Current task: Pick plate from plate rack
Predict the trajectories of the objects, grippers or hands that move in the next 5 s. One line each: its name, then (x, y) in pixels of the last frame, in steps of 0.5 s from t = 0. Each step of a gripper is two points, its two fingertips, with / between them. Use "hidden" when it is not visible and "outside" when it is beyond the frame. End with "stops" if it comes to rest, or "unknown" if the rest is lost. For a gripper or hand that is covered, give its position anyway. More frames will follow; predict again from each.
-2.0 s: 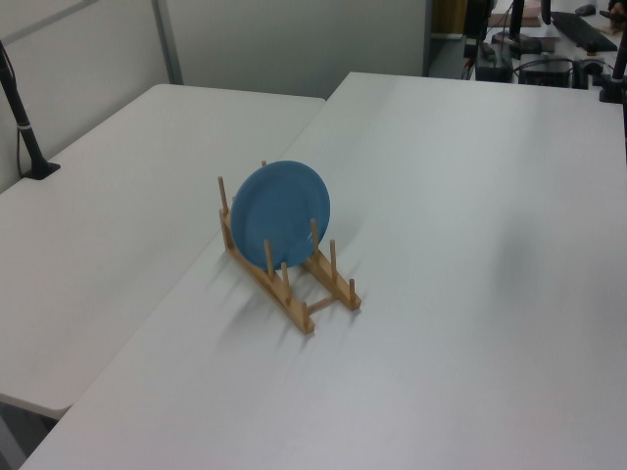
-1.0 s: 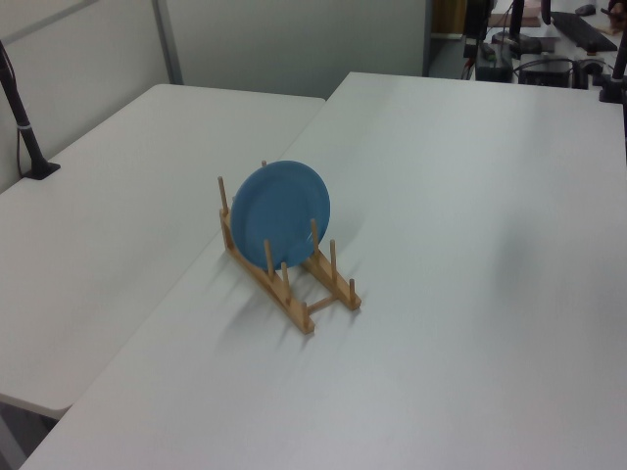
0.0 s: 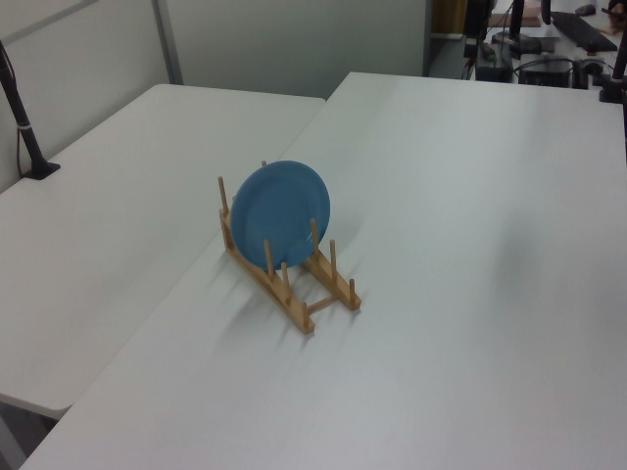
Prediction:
blue plate: (280, 215) (280, 215) (280, 215) (280, 215) (280, 215) (280, 215) (280, 215) (264, 207) (262, 214) stops
wooden plate rack: (284, 253) (284, 253) (284, 253) (284, 253) (284, 253) (284, 253) (284, 253) (273, 255) (266, 256) stops
gripper: (479, 40)/(470, 57) (477, 42)/(472, 60) (445, 66)/(446, 86) (388, 76)/(385, 98) (326, 137)/(310, 155) (308, 163)/(292, 177) (302, 165)/(294, 173) (300, 167)/(296, 171) (299, 159)/(295, 163) (299, 143)/(294, 147) (305, 142)/(292, 159)

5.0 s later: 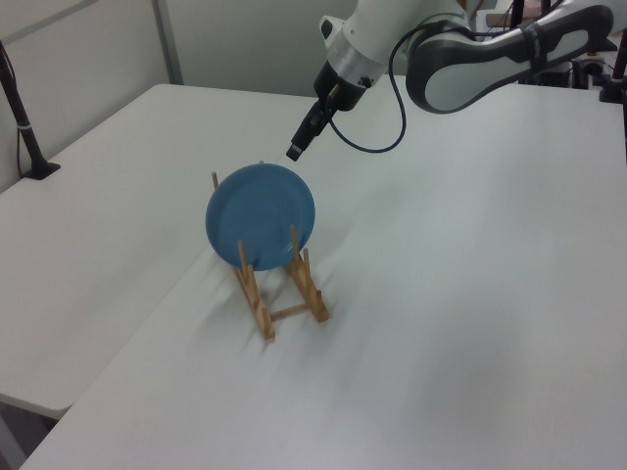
blue plate: (260, 216) (260, 216) (260, 216) (263, 215) (264, 215) (261, 209) (263, 190) (279, 166) (331, 154) (412, 157) (471, 167)
gripper: (305, 141)/(292, 157) (305, 165)/(293, 186) (301, 176)/(295, 187) (299, 179)/(297, 182) (299, 179)/(297, 182) (297, 174)/(296, 177) (295, 159)/(293, 162) (313, 130)/(311, 132) (364, 125)/(363, 127) (442, 122)/(441, 123) (484, 136)/(484, 137)

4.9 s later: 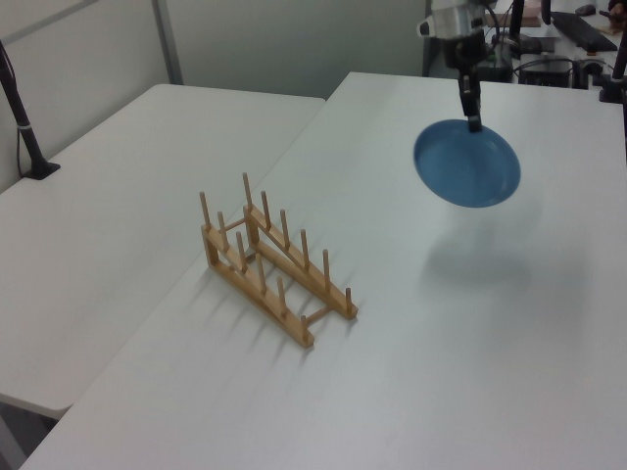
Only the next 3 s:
blue plate: (466, 164) (484, 178) (472, 200) (466, 205) stops
gripper: (478, 132)/(478, 133) (488, 150)/(488, 151) (479, 171)/(479, 172) (472, 181)/(472, 183) (471, 156)/(469, 166) (477, 97)/(460, 110) (484, 55)/(463, 67)

